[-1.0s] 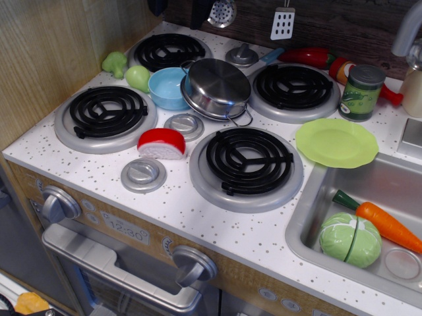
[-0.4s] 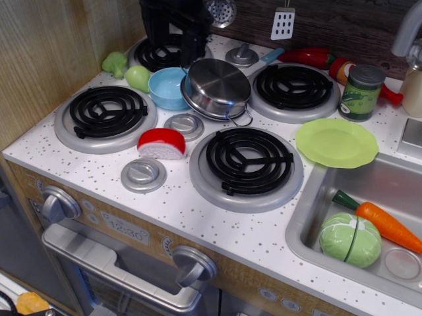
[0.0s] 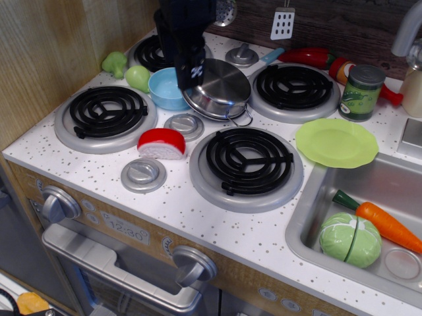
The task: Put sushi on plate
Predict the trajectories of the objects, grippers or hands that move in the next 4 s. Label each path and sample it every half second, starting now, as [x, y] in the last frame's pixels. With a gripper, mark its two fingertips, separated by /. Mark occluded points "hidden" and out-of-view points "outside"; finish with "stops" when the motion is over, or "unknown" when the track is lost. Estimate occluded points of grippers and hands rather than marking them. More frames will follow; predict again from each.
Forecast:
red and white sushi: [162, 144] [162, 144] [160, 141] [159, 140] [157, 142] [196, 116] [269, 84] [305, 100] [322, 122]
black robot gripper: [169, 63]/[189, 88] [168, 93]/[179, 121] [169, 120]/[169, 149] [168, 127]/[167, 157] [160, 132]/[162, 156] [197, 107]/[206, 129] [267, 76]/[288, 97] [302, 91]/[322, 110] [318, 113]/[338, 130]

